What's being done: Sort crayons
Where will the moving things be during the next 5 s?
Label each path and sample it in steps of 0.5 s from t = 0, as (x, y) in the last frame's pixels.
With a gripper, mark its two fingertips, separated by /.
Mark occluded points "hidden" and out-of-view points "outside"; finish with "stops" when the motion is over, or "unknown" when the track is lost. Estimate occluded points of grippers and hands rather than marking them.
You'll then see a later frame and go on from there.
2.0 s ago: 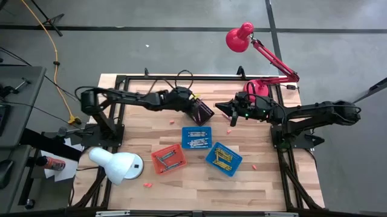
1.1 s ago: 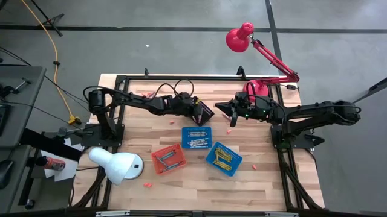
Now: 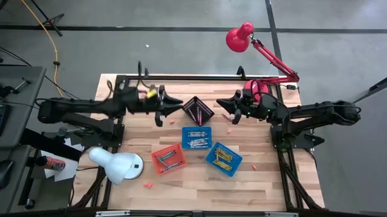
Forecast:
pink crayon: (227, 118) (227, 118) (227, 118) hidden hidden hidden (227, 115) (224, 112) (220, 108) (216, 104) (205, 105)
robot's right gripper: (217, 100)/(217, 100) (217, 100)/(217, 100) (216, 106)/(217, 105) (225, 117)/(228, 114) (227, 122)/(230, 119) (231, 121)/(232, 120) (229, 117)/(229, 117) (217, 106)/(218, 106) (215, 103)/(215, 103) (215, 103)/(215, 103) (210, 107)/(210, 107)

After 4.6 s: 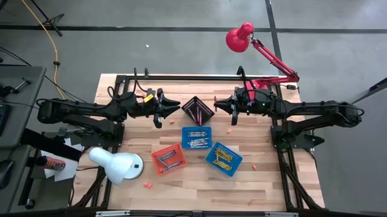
pink crayon: (215, 104) (202, 106) (194, 109) (193, 113) stops
robot's left gripper: (181, 103)/(181, 107) (181, 103)/(181, 107) (181, 103)/(181, 106) (181, 103)/(181, 106) (181, 104)/(181, 107) (181, 103)/(181, 107) (181, 103)/(181, 107) (168, 86)/(170, 87) (150, 98)/(153, 99) (148, 100)/(151, 100) (149, 102)/(150, 103)
robot's right gripper: (215, 103)/(215, 103) (205, 108)/(205, 108) (196, 108)/(196, 108) (195, 110)/(197, 109) (200, 108)/(203, 102) (213, 103)/(214, 98) stops

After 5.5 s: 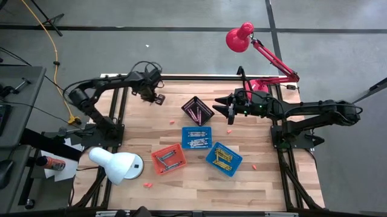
pink crayon: (152, 99) (166, 89) (174, 100) (177, 109) (177, 109) (187, 104) (196, 98) (197, 98) (197, 104) (196, 109) (196, 111)
robot's left gripper: (151, 102)/(151, 102) (168, 80)/(168, 80) (178, 108)/(178, 108) (178, 111)/(178, 111) (178, 111)/(178, 111) (179, 109)/(179, 109) (199, 102)/(199, 102) (197, 96)/(197, 96) (196, 105)/(196, 105) (195, 109)/(195, 109) (194, 111)/(194, 111)

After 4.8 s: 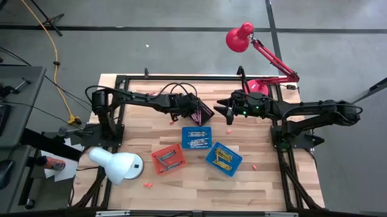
robot's left gripper: (194, 111)/(194, 111) (194, 114)/(194, 114) (193, 113)/(194, 112) (193, 113)/(196, 111) (194, 111)/(197, 109) (194, 104)/(197, 102) (191, 96)/(194, 95) (181, 93)/(183, 96) (166, 98)/(166, 101) (167, 107)/(168, 111) (167, 107)/(168, 111)

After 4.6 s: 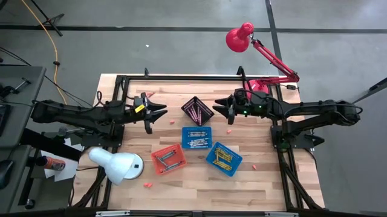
pink crayon: hidden hidden hidden (246, 105) (246, 105) (246, 105) (239, 105) (223, 98) (215, 97) (209, 98) (198, 97)
robot's right gripper: (213, 106)/(215, 101) (215, 108)/(218, 103) (240, 109)/(247, 105) (241, 112)/(247, 109) (242, 113)/(247, 109) (243, 114)/(247, 111) (244, 114)/(244, 114) (222, 100)/(222, 100) (214, 105)/(214, 105) (213, 106)/(213, 106) (201, 103)/(201, 103)

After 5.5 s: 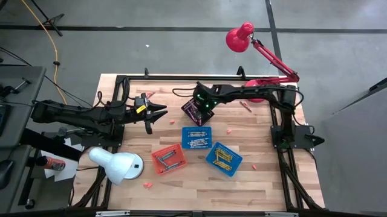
robot's left gripper: (167, 107)/(168, 111) (167, 107)/(168, 111) (167, 107)/(168, 111) (167, 107)/(168, 111) (167, 107)/(168, 111) (167, 107)/(168, 111) (167, 107)/(168, 111) (167, 108)/(168, 112) (167, 108)/(168, 112) (167, 108)/(168, 112) (160, 89)/(163, 92)
robot's right gripper: (198, 111)/(198, 111) (201, 114)/(201, 114) (201, 116)/(201, 115) (200, 116)/(201, 116) (199, 118)/(203, 115) (198, 117)/(202, 114) (201, 106)/(204, 101) (207, 104)/(209, 99) stops

